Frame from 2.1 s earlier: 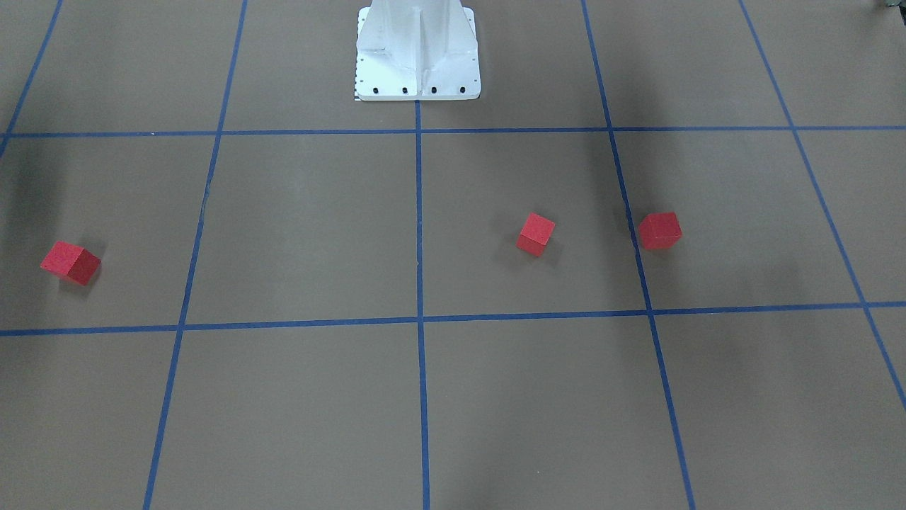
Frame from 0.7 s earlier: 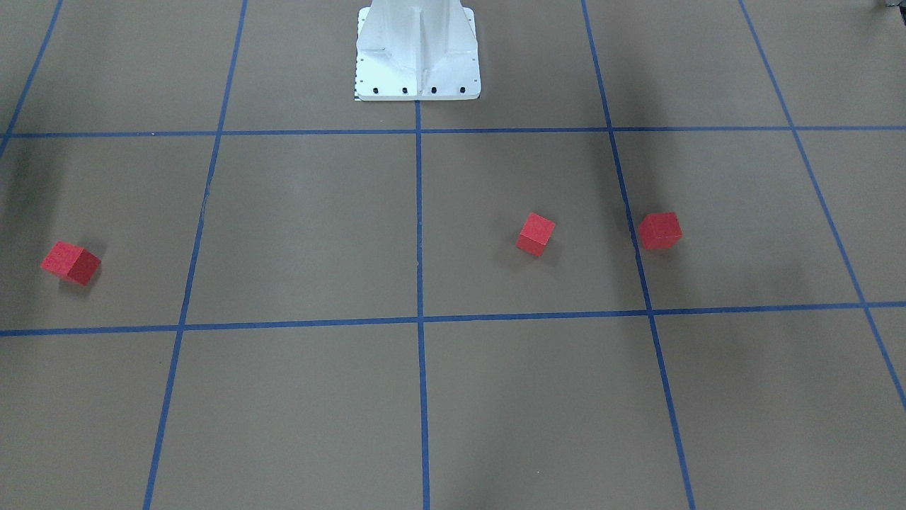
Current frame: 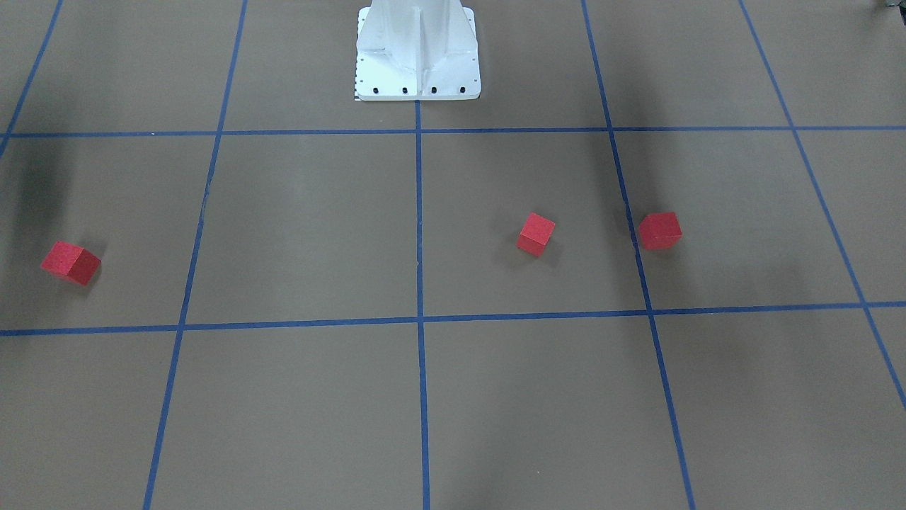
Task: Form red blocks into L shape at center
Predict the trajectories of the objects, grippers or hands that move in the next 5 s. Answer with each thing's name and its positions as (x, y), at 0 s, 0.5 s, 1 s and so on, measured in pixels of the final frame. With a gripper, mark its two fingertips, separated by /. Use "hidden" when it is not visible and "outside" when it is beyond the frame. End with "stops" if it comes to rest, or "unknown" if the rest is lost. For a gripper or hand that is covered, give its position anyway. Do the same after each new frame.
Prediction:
red block: (71, 264) (71, 264) (71, 264) (71, 264) (73, 262) (79, 259) (157, 246) (267, 228) (361, 214) (387, 214) (412, 214)
robot's right gripper: outside (12, 258)/outside (49, 270)/(2, 263) (73, 273)/(26, 264) (86, 270)/(39, 262) (86, 266)/(59, 262) (144, 257)/(116, 257) (275, 242)/(245, 244) (387, 212)/(358, 214) (432, 211)/(404, 212) (433, 216)/(405, 216)

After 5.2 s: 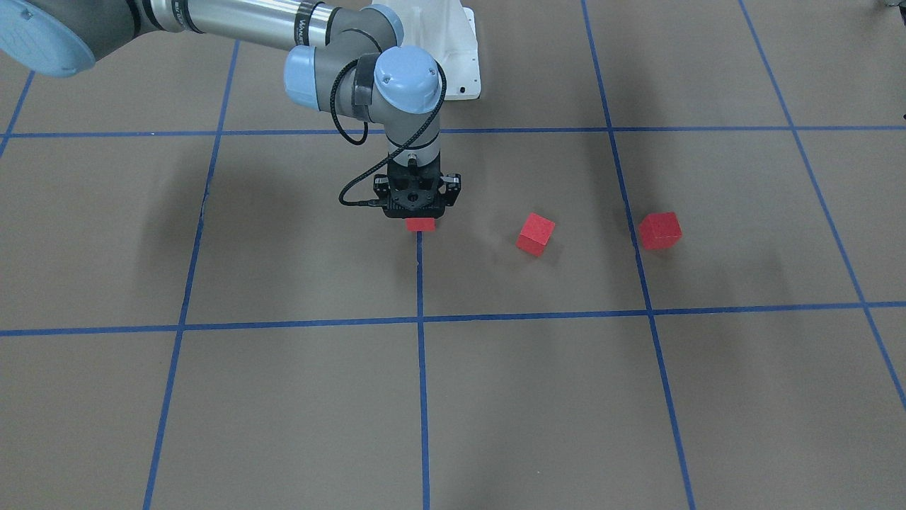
robot's left gripper: outside outside outside outside outside outside/(894, 133) (840, 160)/(807, 170) (681, 176)/(648, 197) (594, 181)/(560, 205) (563, 200)/(526, 222) (550, 207)/(518, 233)
robot's right gripper: (433, 216)/(405, 217) (433, 216)/(405, 216) (432, 215)/(405, 215) (433, 215)/(405, 215) (440, 211)/(398, 212) (426, 215)/(377, 216) (338, 219)/(285, 218) (267, 237)/(212, 236) (230, 242)/(176, 242) (219, 242)/(166, 243) (219, 243)/(166, 243)

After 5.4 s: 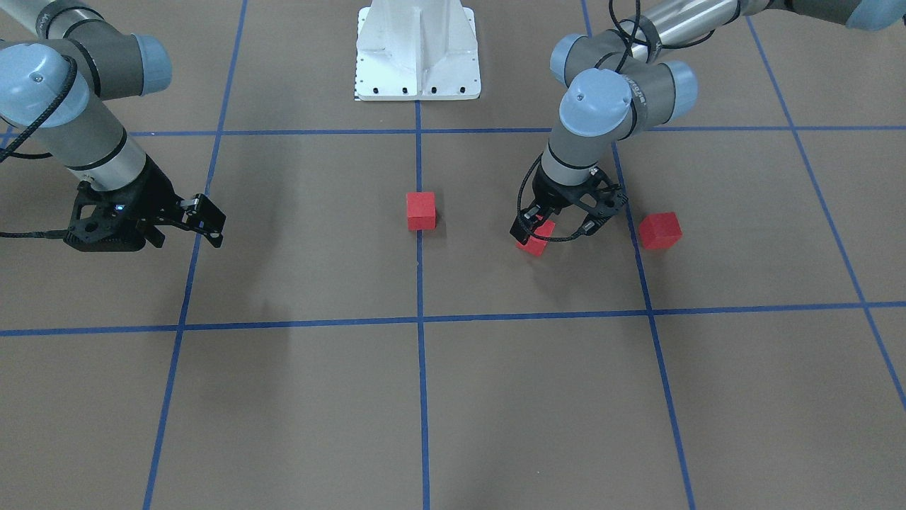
red block: (535, 234) (532, 237) (515, 242) (469, 250) (442, 251) hidden hidden hidden hidden hidden hidden
robot's left gripper: (552, 214)/(520, 241) (546, 222)/(516, 248) (530, 231)/(511, 247) (483, 243)/(455, 251) (453, 263)/(423, 263) (440, 252)/(412, 250) (434, 243)/(406, 242) (433, 241)/(405, 241) stops

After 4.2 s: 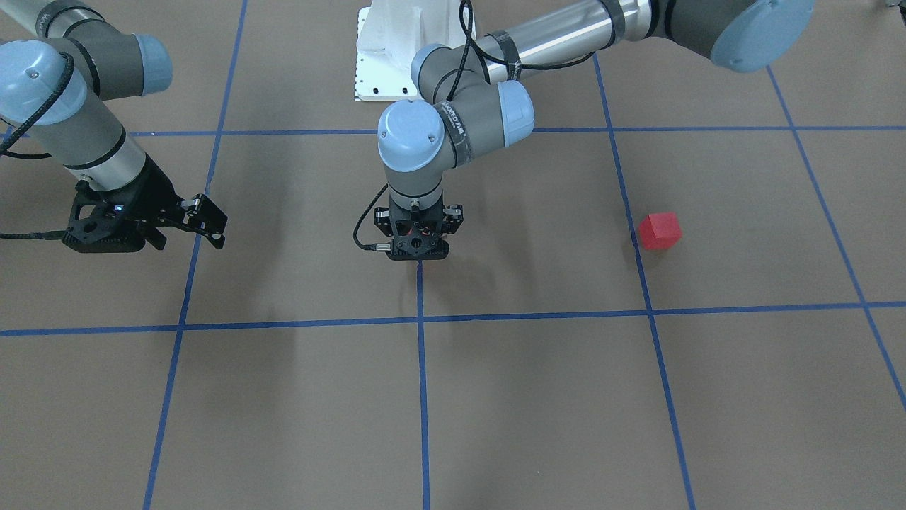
robot's left gripper: (433, 240)/(406, 240) (432, 237)/(404, 237) (433, 235)/(406, 235) (432, 232)/(405, 233) (432, 231)/(405, 232) (432, 231)/(405, 232) (433, 231)/(405, 232) (441, 225)/(393, 225) (505, 197)/(456, 197) (631, 185)/(581, 184) (709, 201)/(659, 199)

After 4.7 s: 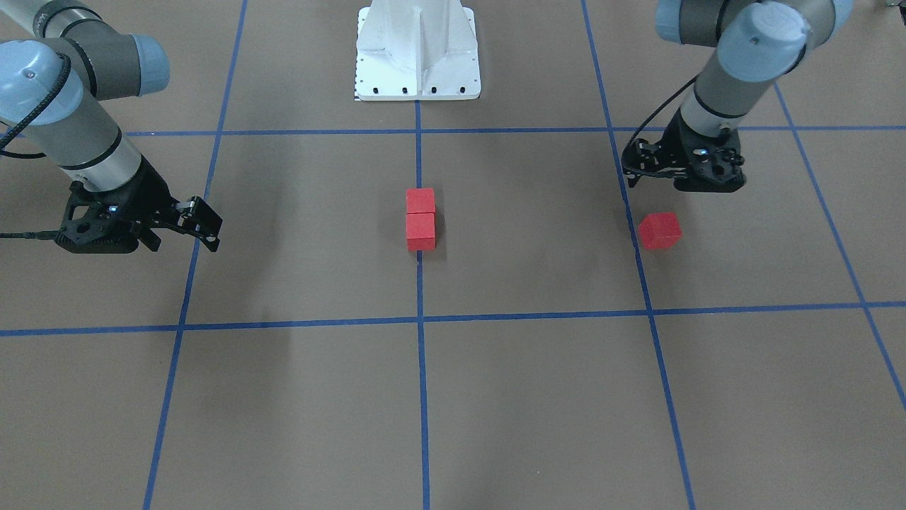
red block: (658, 231) (658, 231) (659, 231) (660, 231) (661, 231) (658, 231) (637, 220) (609, 206) (539, 222) (474, 237) (469, 237)
robot's left gripper: (683, 187)/(633, 185) (708, 222)/(660, 222) (703, 238)/(660, 242) (697, 235)/(654, 239) (687, 233)/(645, 237) (673, 235)/(644, 238) (677, 220)/(651, 225) (625, 203)/(603, 217) (527, 208)/(509, 227) (484, 227)/(474, 252) (472, 226)/(470, 253)
robot's right gripper: (214, 248)/(160, 248) (195, 247)/(142, 248) (185, 245)/(134, 247) (185, 245)/(133, 247) (184, 246)/(133, 247) (184, 247)/(132, 248) (184, 248)/(133, 249) (183, 248)/(131, 249) (176, 247)/(125, 248) (157, 250)/(106, 248) (154, 250)/(103, 247)

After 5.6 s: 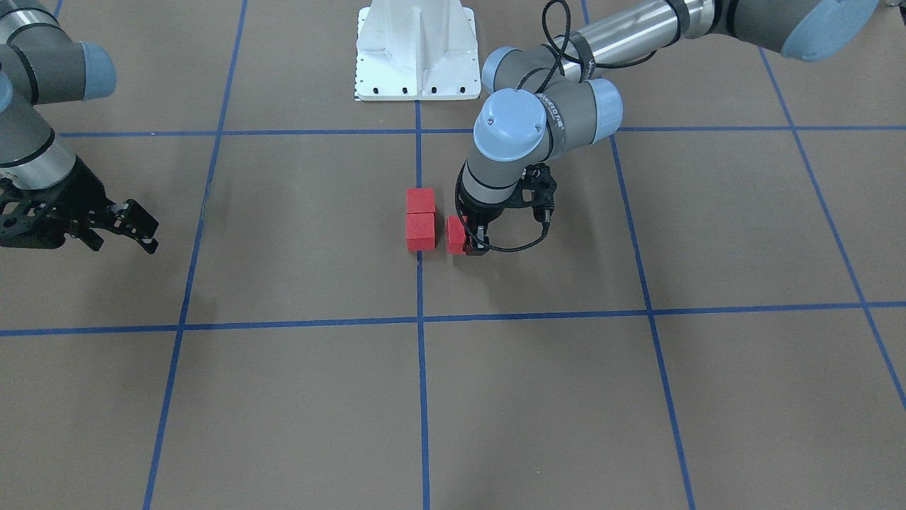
red block: (463, 237) (458, 235) (453, 234) (451, 231) stops
robot's left gripper: (465, 223)/(467, 249) (461, 223)/(465, 249) (455, 221)/(459, 247) (453, 219)/(457, 245) stops

